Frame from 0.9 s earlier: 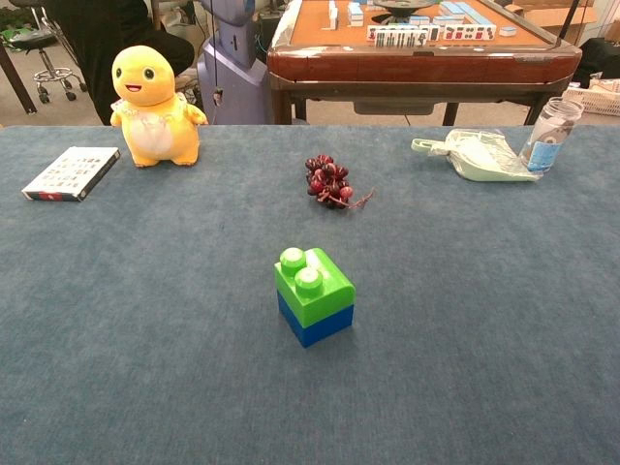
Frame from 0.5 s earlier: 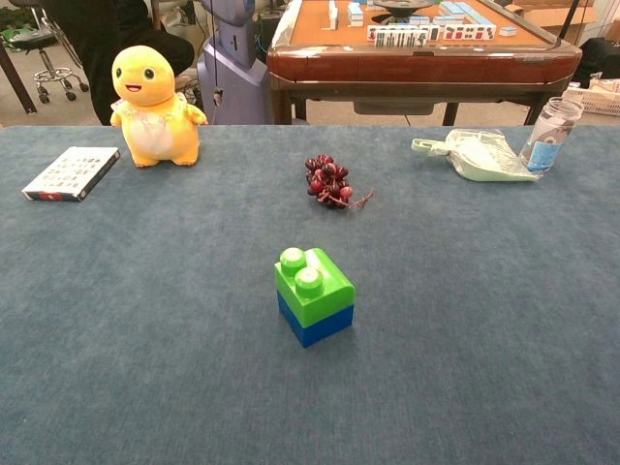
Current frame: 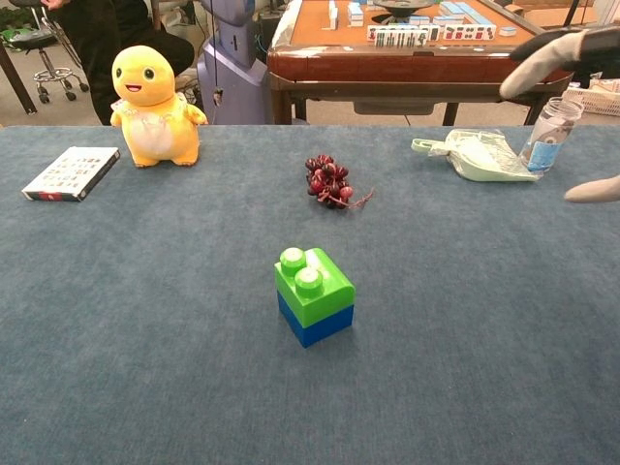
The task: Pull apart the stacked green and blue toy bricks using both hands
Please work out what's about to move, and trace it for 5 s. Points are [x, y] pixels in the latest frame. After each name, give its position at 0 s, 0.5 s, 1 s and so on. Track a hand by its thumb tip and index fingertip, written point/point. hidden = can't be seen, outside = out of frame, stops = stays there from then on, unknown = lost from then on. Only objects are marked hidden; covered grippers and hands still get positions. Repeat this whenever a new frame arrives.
green toy brick: [314, 285] [314, 285] [314, 285] [314, 285] [314, 285] [315, 290] [342, 205] [386, 95] [376, 42] [332, 48] [302, 55]
blue toy brick: [315, 308] [315, 308] [315, 308] [315, 308] [315, 308] [318, 314] [341, 232] [377, 134] [364, 88] [324, 94] [294, 100]
left robot hand: outside outside outside outside outside outside outside [88, 175]/[132, 82] [158, 160]/[197, 77] [221, 142]/[248, 68] [239, 141]/[257, 69]
right robot hand: [567, 197]/[503, 94] [452, 227]/[381, 123] [383, 287]/[315, 192] [364, 302]/[305, 214] [345, 315]/[304, 250] [340, 316]/[312, 257] [366, 236]/[346, 167] [410, 131]/[392, 53] [401, 79]/[385, 0] [357, 87]/[347, 1] [322, 95]/[320, 7]

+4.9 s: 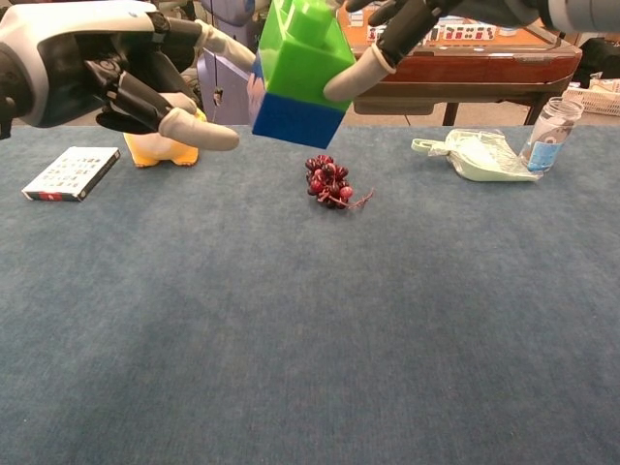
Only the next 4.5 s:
green toy brick: [304, 53] [293, 61] [286, 66] [282, 73] [281, 72] [292, 64] [344, 89] [425, 178] [466, 212] [478, 207]
blue toy brick: [296, 99] [285, 104] [275, 109] [268, 115] [263, 116] [259, 121] [256, 149] [275, 200] [315, 215] [343, 209]
left robot hand: [237, 141]/[258, 69] [244, 139]/[252, 71] [248, 138]/[245, 79] [252, 138]/[240, 82] [252, 133]/[239, 79] [245, 138]/[236, 85] [243, 169]/[237, 113] [237, 191]/[237, 104] [116, 188]/[124, 76] outside
right robot hand: [325, 94]/[322, 4] [310, 101]/[313, 19] [300, 107]/[309, 30] [296, 116]/[308, 38] [294, 114]/[308, 38] [304, 103]/[319, 30] [357, 127]/[368, 55] [422, 169]/[418, 85] [499, 153]/[480, 50] outside

